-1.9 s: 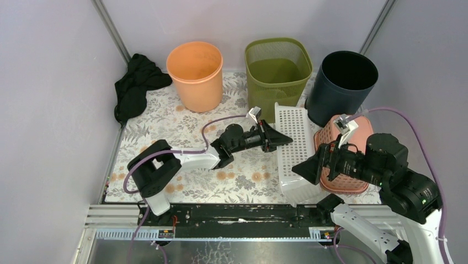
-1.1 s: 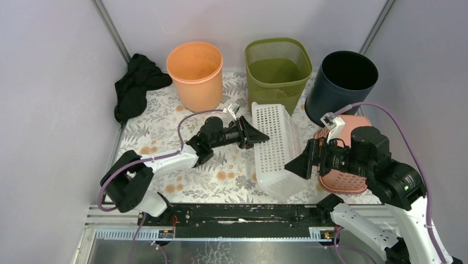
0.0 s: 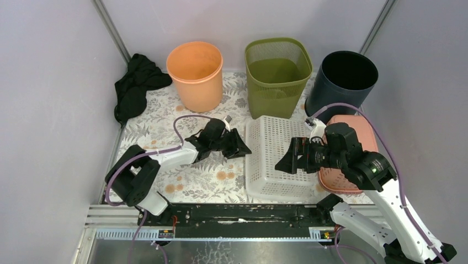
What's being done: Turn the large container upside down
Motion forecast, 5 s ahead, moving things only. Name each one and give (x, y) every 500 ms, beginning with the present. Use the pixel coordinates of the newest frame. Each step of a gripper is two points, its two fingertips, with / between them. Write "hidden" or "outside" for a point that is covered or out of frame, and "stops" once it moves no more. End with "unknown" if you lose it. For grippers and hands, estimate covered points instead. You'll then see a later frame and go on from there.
robot's left gripper: (247, 155)/(253, 152) (242, 148)/(250, 146) (245, 148)/(255, 145) (251, 143)/(264, 139) (258, 144)/(271, 141) (258, 142)/(272, 139) (258, 143)/(271, 140) (254, 143)/(267, 140) (251, 141)/(264, 138) (247, 137)/(260, 135) (244, 139)/(257, 137)
robot's right gripper: (275, 166)/(292, 165) (273, 167)/(290, 167) (273, 168)/(288, 167) (276, 175)/(289, 169) (276, 180)/(288, 173) (275, 181)/(287, 173) (274, 181)/(286, 173) (272, 179)/(285, 172) (269, 174)/(282, 170) (266, 168)/(280, 165) (266, 165)/(280, 163)

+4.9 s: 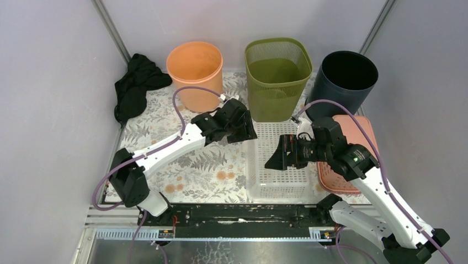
white perforated basket: (280, 160) (280, 160) (280, 160) (280, 160) (280, 160) (280, 160) (280, 160) (280, 160) (280, 160) (257, 158) (233, 156)
robot's left gripper: (244, 139)/(257, 137) (243, 138)/(256, 135) (244, 136)/(257, 134) (245, 134)/(258, 131) (244, 135)/(258, 132) (244, 135)/(257, 132) (243, 134)/(257, 132) (242, 139)/(256, 138) (237, 142)/(251, 141) (236, 145)/(249, 144) (235, 145)/(249, 144)
robot's right gripper: (266, 165)/(280, 163) (265, 163)/(280, 161) (264, 152)/(279, 150) (253, 123)/(262, 130) (255, 122)/(265, 130) (256, 123)/(268, 131) (270, 124)/(291, 128) (289, 144)/(311, 149) (286, 153)/(306, 159) (274, 151)/(290, 157) (245, 153)/(259, 157)

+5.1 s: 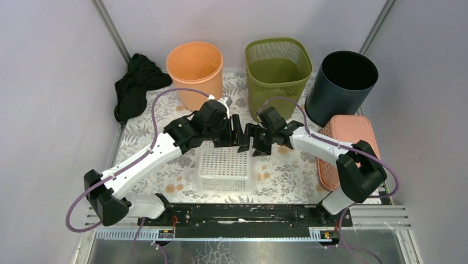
white perforated basket: (226, 155) (224, 155) (224, 155) (223, 155) (215, 154) (205, 153) (197, 152) (192, 152) (187, 152) (182, 152) (179, 152)
robot's left gripper: (235, 145)/(248, 144) (236, 143)/(249, 142) (257, 152)/(271, 152) (258, 157)/(273, 158) (244, 157)/(258, 156) (234, 151)/(247, 149) (225, 149)/(238, 146) (222, 147)/(234, 144) (215, 148)/(228, 145) (210, 146)/(222, 142) (207, 143)/(218, 139)
robot's right gripper: (239, 151)/(253, 155) (250, 129)/(268, 134) (276, 137)/(295, 141) (280, 144)/(300, 147) (275, 151)/(293, 150) (268, 156)/(283, 153) (267, 159)/(281, 155) stops

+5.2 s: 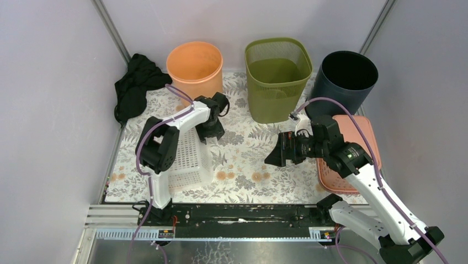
white perforated basket: (178, 152) (174, 152) (172, 152) (167, 152) (162, 153) (156, 154) (150, 157) (140, 160) stops
robot's left gripper: (205, 143)/(218, 138) (203, 141)/(215, 136) (200, 137)/(211, 131) (200, 137)/(212, 131) (195, 153)/(206, 145) (183, 148)/(193, 139) (172, 147)/(180, 137) (159, 146)/(167, 137) (157, 138)/(166, 129) (168, 110)/(178, 100) (182, 94)/(196, 79)
robot's right gripper: (265, 160)/(280, 156) (264, 160)/(279, 157) (264, 159)/(279, 157) (265, 159)/(281, 160) (266, 159)/(282, 161) (267, 159)/(283, 161) (267, 161)/(283, 162) (267, 162)/(283, 163) (268, 162)/(284, 162) (269, 164)/(285, 165) (270, 169)/(287, 171)

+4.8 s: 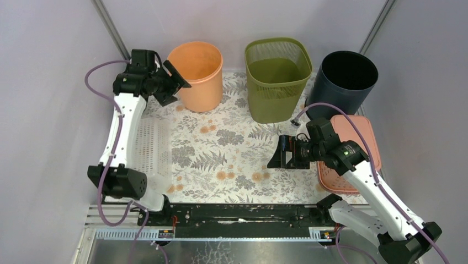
orange bucket: (196, 76) (196, 76) (196, 76) (196, 76) (196, 76) (196, 76) (196, 76) (196, 76) (196, 77) (197, 80) (201, 86)
robot's left gripper: (177, 97)/(190, 85) (185, 92)/(199, 77) (183, 87)/(198, 71) (188, 84)/(202, 69) (195, 86)/(210, 71) (196, 74)/(213, 60) (172, 77)/(189, 62) (167, 88)/(182, 71) (169, 94)/(182, 80) (179, 95)/(179, 95) (177, 99)/(178, 98)
robot's right gripper: (268, 165)/(285, 167) (271, 172)/(288, 175) (269, 175)/(286, 176) (267, 175)/(282, 174) (268, 174)/(281, 171) (268, 173)/(282, 171) (266, 172)/(280, 171) (264, 171)/(278, 172) (264, 175)/(279, 176) (265, 177)/(280, 179) (266, 173)/(280, 175)

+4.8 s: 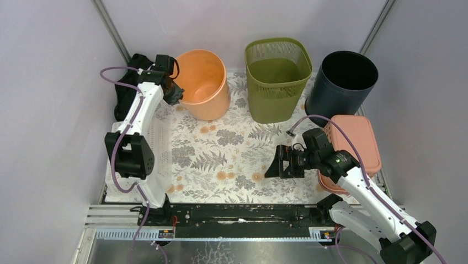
orange bucket: (200, 85) (202, 88) (223, 113) (253, 139) (263, 144) (261, 142) (258, 140) (259, 147) (264, 158) (271, 158) (265, 147)
robot's left gripper: (179, 100)/(179, 99) (178, 103)/(179, 103) (191, 127)/(192, 127) (225, 153)/(226, 153) (244, 156)/(247, 154) (232, 162)/(241, 158) (215, 170)/(233, 166) (209, 165)/(228, 159) (219, 158)/(233, 148) (231, 161)/(245, 150) (228, 157)/(242, 145)
robot's right gripper: (266, 175)/(280, 176) (267, 168)/(282, 169) (272, 159)/(289, 160) (279, 148)/(298, 149) (281, 147)/(300, 149) (281, 148)/(300, 150) (280, 150)/(299, 152) (279, 150)/(298, 152) (279, 151)/(298, 153) (274, 153)/(292, 155) (271, 155)/(289, 158)

